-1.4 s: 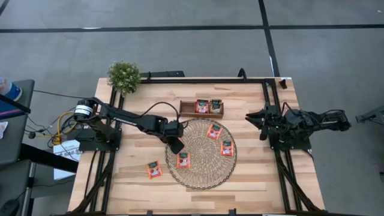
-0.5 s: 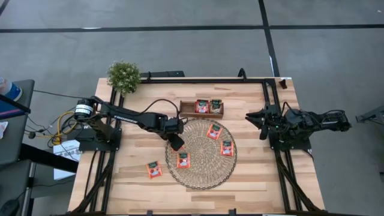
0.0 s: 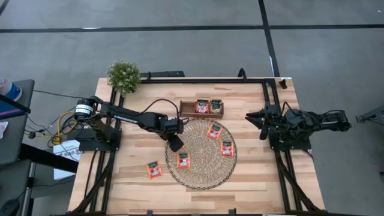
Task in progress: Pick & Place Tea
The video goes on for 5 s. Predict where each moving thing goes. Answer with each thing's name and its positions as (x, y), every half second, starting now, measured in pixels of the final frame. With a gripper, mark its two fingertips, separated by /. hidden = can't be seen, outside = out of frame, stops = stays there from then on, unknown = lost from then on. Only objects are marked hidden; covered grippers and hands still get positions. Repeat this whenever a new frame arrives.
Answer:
orange tea packet: (177, 143) (177, 143) (178, 143) (178, 143) (178, 143) (178, 143) (178, 143) (178, 143) (178, 143) (184, 131) hidden
robot's left gripper: (174, 137)/(177, 141) (173, 139)/(175, 142) (173, 140)/(174, 142) (173, 141)/(173, 141) (177, 139)/(177, 139) (177, 140)/(177, 140) (176, 138)/(178, 142) (174, 139)/(176, 143) (174, 140)/(174, 140) (181, 130)/(181, 130) (186, 102)/(186, 102)

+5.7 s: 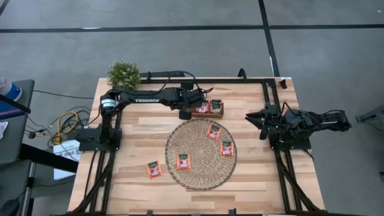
robot's left gripper: (190, 99)/(190, 99) (190, 101)/(190, 101) (189, 98)/(189, 98) (189, 100)/(189, 100) (190, 101)/(190, 101) (190, 101)/(190, 102) (189, 96)/(188, 100) (191, 89)/(191, 93) (192, 110)/(192, 115) (190, 115)/(190, 119) (189, 111)/(189, 115)

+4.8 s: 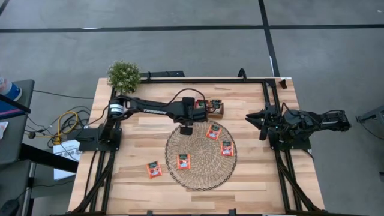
robot's left gripper: (190, 113)/(189, 117) (189, 109)/(189, 113) (188, 106)/(188, 110) (191, 99)/(191, 104) (190, 91)/(191, 95) (182, 95)/(182, 99) (187, 140)/(187, 145) (186, 151)/(186, 155) (185, 151)/(185, 156) stops

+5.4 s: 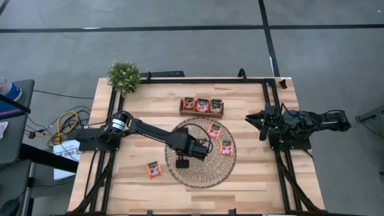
robot's left gripper: (182, 148)/(182, 148) (188, 114)/(188, 114) (190, 92)/(190, 92) (188, 97)/(188, 97) (189, 97)/(189, 97) (189, 98)/(189, 98) (189, 95)/(189, 95) (190, 98)/(190, 98) (190, 100)/(190, 100) (190, 97)/(189, 101) (176, 115)/(177, 121)

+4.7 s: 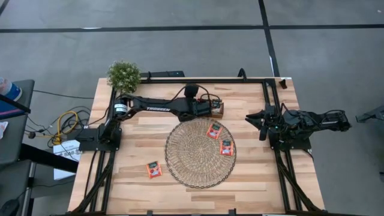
robot's left gripper: (190, 91)/(189, 95) (168, 136)/(170, 142) (153, 158)/(154, 164) (149, 158)/(150, 164) (149, 161)/(151, 166) (152, 161)/(153, 166) (151, 162)/(152, 166) (150, 162)/(150, 162) (156, 140)/(156, 140) (169, 116)/(169, 116) (185, 105)/(185, 105)

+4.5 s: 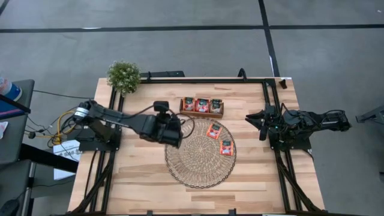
robot's left gripper: (169, 116)/(169, 116) (185, 105)/(185, 105) (192, 97)/(192, 97) (191, 92)/(191, 92) (189, 97)/(189, 97) (189, 98)/(189, 98) (189, 99)/(189, 99) (189, 98)/(189, 101) (202, 104)/(201, 108) (219, 128)/(217, 133) (220, 131)/(219, 135)

